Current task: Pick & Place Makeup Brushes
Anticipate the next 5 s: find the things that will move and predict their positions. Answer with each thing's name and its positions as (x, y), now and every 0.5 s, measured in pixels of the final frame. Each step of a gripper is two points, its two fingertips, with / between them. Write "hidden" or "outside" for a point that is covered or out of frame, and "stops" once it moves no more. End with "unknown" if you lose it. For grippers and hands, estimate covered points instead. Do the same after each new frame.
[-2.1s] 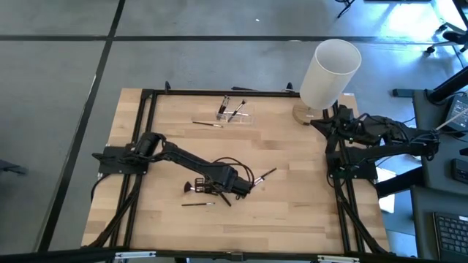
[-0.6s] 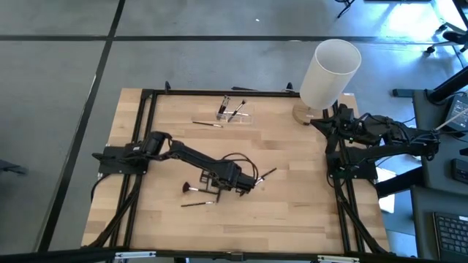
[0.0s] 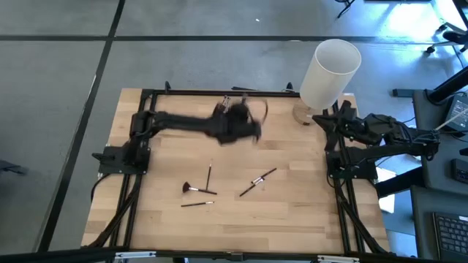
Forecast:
thick black makeup brush: (234, 126) (236, 103) hidden hidden hidden (235, 107) stops
robot's left gripper: (239, 106)/(241, 107) (241, 90)/(243, 91) (240, 97)/(242, 99) (240, 99)/(243, 102) (233, 119)/(238, 125) (222, 164)/(226, 169) (268, 167)/(270, 172) (263, 166)/(265, 169) (238, 156)/(239, 157) (231, 164)/(232, 164) (231, 164)/(231, 165)
robot's right gripper: (310, 118)/(311, 117) (311, 116)/(312, 115) (311, 117)/(312, 116) (311, 117)/(312, 116) (311, 117)/(312, 117) (309, 122)/(310, 121) (309, 119)/(309, 118) (304, 127)/(305, 126) (281, 149)/(281, 148) (274, 169)/(274, 166) (269, 180)/(267, 175)

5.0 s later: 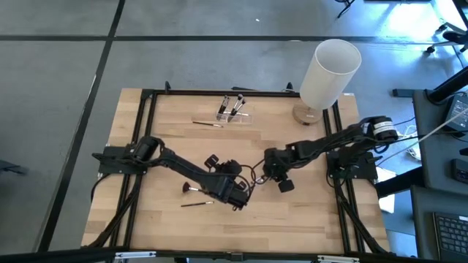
black brush with silver ferrule: (264, 175) (264, 175) (263, 174) hidden hidden hidden (251, 123) (249, 116) (248, 109) (247, 110) (246, 112)
robot's left gripper: (231, 164)/(231, 165) (230, 163)/(231, 164) (225, 160)/(225, 160) (214, 159)/(215, 159) (212, 157)/(212, 158) (207, 150)/(207, 150) (196, 159)/(197, 159) (197, 159)/(198, 160) (199, 158)/(200, 159) (200, 158)/(201, 159) (204, 161)/(205, 161)
robot's right gripper: (269, 180)/(267, 175) (269, 179)/(267, 174) (257, 173)/(255, 168) (254, 174)/(252, 169) (254, 171)/(254, 170) (255, 166)/(255, 165) (243, 117)/(244, 116) (250, 90)/(251, 89) (248, 96)/(249, 95) (247, 98)/(249, 96) (246, 110)/(247, 107)

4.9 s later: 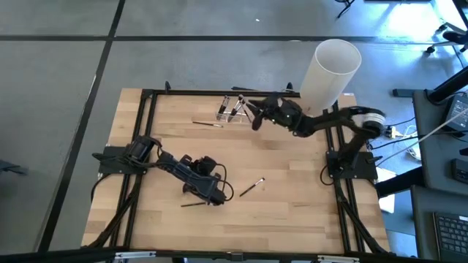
robot's left gripper: (201, 159)/(201, 160) (237, 172)/(238, 173) (253, 174)/(255, 178) (257, 177)/(259, 182) (253, 178)/(256, 184) (253, 180)/(255, 185) (251, 182)/(253, 187) (248, 181)/(249, 182) (251, 177)/(251, 179) (244, 160)/(245, 161) (241, 148)/(242, 149)
robot's right gripper: (246, 102)/(248, 99) (265, 138)/(265, 135) (275, 129)/(276, 126) (284, 121)/(285, 119) (285, 120)/(286, 118) (285, 120)/(286, 118) (285, 121)/(286, 118) (285, 121)/(287, 119) (286, 122)/(287, 120) (287, 125)/(288, 123) (286, 127)/(287, 125)

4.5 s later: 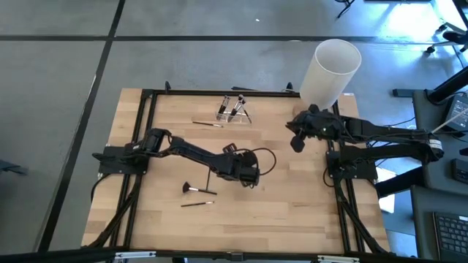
slim small-tipped makeup brush: hidden hidden (239, 140) (233, 133) (216, 134) (208, 145) (219, 144) (230, 144) (240, 145) (250, 147) (251, 147)
robot's left gripper: (244, 160)/(245, 161) (241, 148)/(242, 149) (239, 138)/(241, 139) (238, 134)/(239, 135) (217, 134)/(218, 135) (213, 150)/(214, 151) (249, 152)/(250, 153) (229, 143)/(230, 144) (238, 147)/(238, 148) (250, 147)/(251, 148) (251, 148)/(252, 150)
robot's right gripper: (287, 125)/(288, 123) (286, 127)/(287, 125) (269, 134)/(270, 130) (262, 135)/(263, 131) (265, 136)/(265, 132) (265, 137)/(265, 133) (265, 138)/(265, 134) (265, 139)/(264, 135) (261, 141)/(260, 136) (255, 146)/(254, 141) (252, 146)/(252, 140)

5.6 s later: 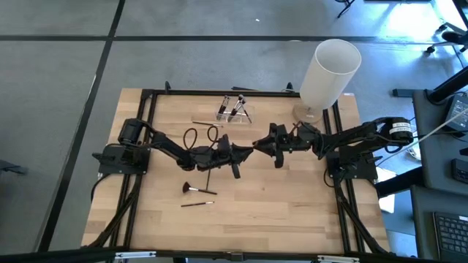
slim small-tipped makeup brush: (252, 149) (252, 150) (252, 150) (251, 147) (249, 134) (248, 109) (245, 108) (244, 113) stops
robot's left gripper: (253, 148)/(253, 150) (253, 149)/(253, 150) (252, 147)/(253, 151) (247, 146)/(251, 153) (233, 143)/(240, 151) (225, 141)/(232, 148) (225, 142)/(232, 149) (225, 142)/(232, 149) (225, 143)/(232, 150) (224, 142)/(232, 148) (216, 157)/(223, 164)
robot's right gripper: (252, 146)/(252, 143) (250, 146)/(250, 145) (250, 146)/(250, 145) (248, 146)/(248, 144) (247, 131)/(247, 129) (247, 106)/(248, 104) (243, 104)/(244, 102) (244, 103)/(248, 97) (251, 135)/(252, 129) (250, 144)/(251, 137) (251, 146)/(251, 139)

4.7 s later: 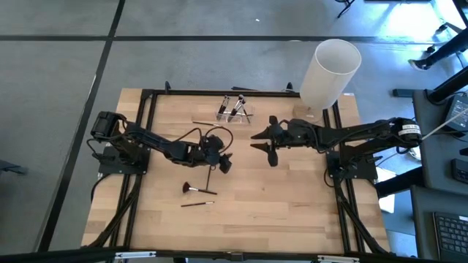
thin pale-tipped makeup brush: (209, 176) hidden hidden hidden hidden (203, 169) (221, 144) (238, 119) (251, 100) (247, 102) (245, 104)
robot's left gripper: (226, 147)/(233, 154) (212, 162)/(219, 168) (213, 163)/(221, 170) (201, 166)/(210, 171) (207, 167)/(213, 169) (209, 164)/(210, 164) (240, 140)/(240, 140) (249, 101)/(250, 101) (254, 96)/(254, 97) (251, 95)/(252, 95) (251, 96)/(254, 98)
robot's right gripper: (251, 144)/(251, 137) (251, 148)/(251, 142) (255, 151)/(255, 144) (268, 157)/(266, 150) (269, 154)/(268, 147) (281, 152)/(280, 145) (292, 141)/(292, 133) (302, 126)/(304, 119) stops

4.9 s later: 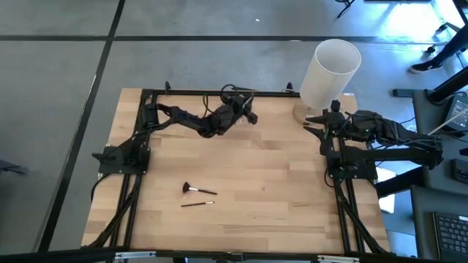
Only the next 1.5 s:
robot's left gripper: (251, 96)/(253, 97) (243, 97)/(249, 101) (210, 118)/(213, 123) (207, 118)/(210, 124)

